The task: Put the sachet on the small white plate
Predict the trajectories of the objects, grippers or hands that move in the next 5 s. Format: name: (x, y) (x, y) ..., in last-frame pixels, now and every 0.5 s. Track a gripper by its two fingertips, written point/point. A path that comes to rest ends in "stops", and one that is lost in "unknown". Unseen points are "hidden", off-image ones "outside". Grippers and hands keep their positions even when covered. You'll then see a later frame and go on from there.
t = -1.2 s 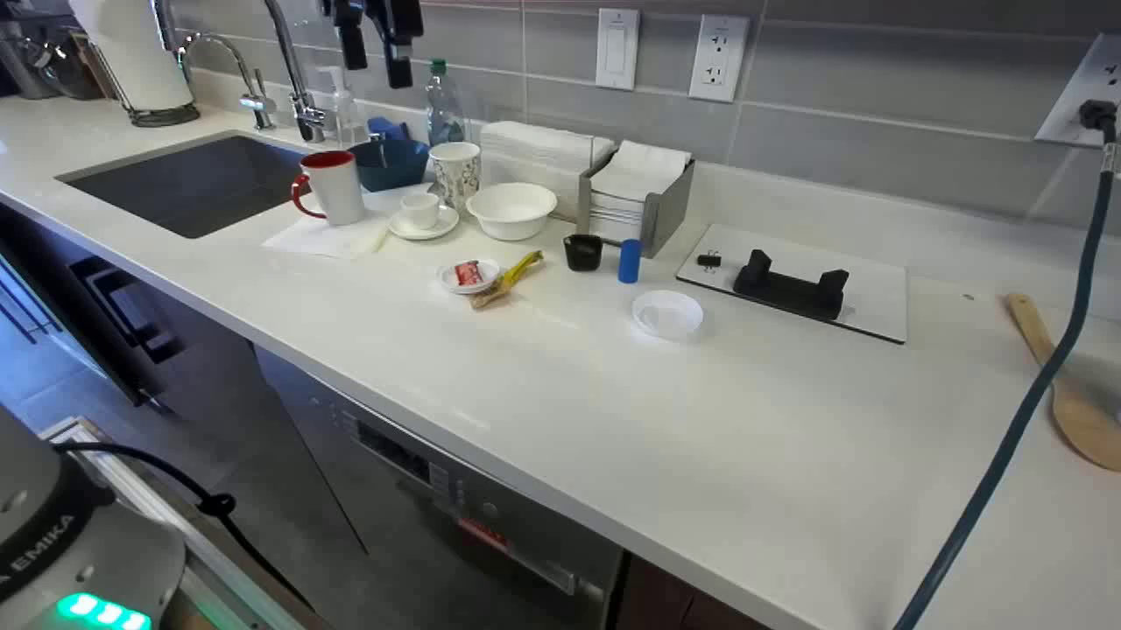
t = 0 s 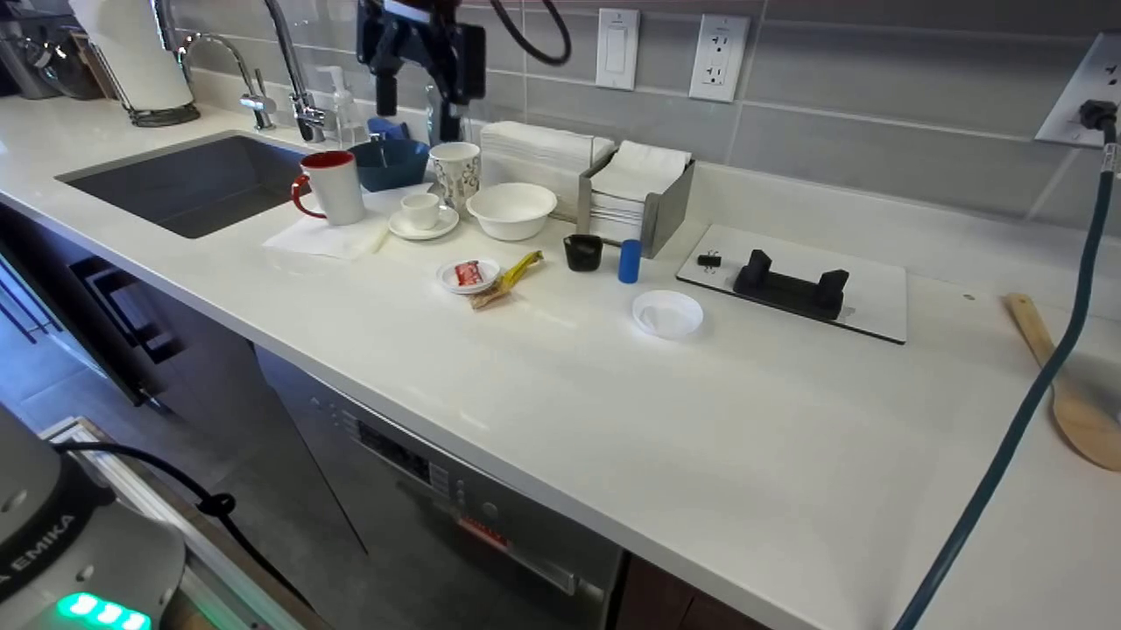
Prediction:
brown sachet: (490, 297) (490, 297) (490, 297) (490, 297) (490, 297) (490, 297) (490, 296) (490, 295) (495, 284) (471, 270) (454, 263)
gripper: (450, 139)/(393, 117) (523, 223)/(469, 193) (546, 240)/(494, 211) (542, 259)/(490, 230) (537, 295)/(488, 265) (517, 302)/(484, 281) (507, 295)/(499, 290) (510, 288)/(509, 288) (515, 274)/(514, 274) (490, 262)/(489, 262) (472, 257)/(471, 257)

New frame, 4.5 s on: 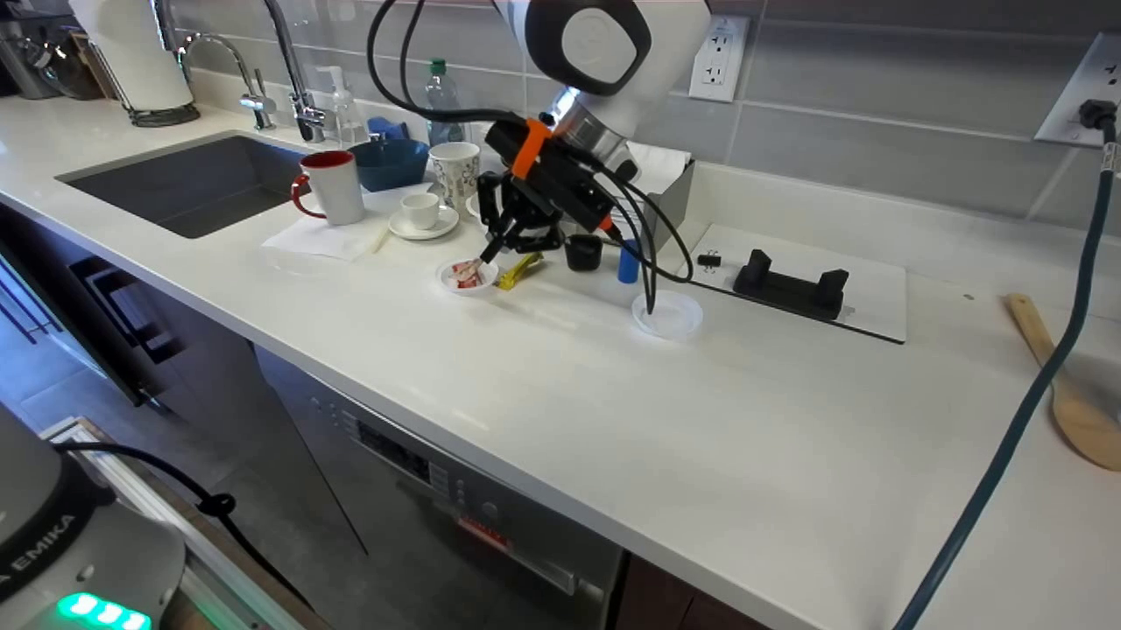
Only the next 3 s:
gripper: (488, 261)/(487, 261) (471, 257)/(471, 257) (474, 258)/(474, 257) (484, 263)/(484, 263) (483, 268)/(482, 267) (491, 280)/(478, 266) (508, 241)/(469, 203)

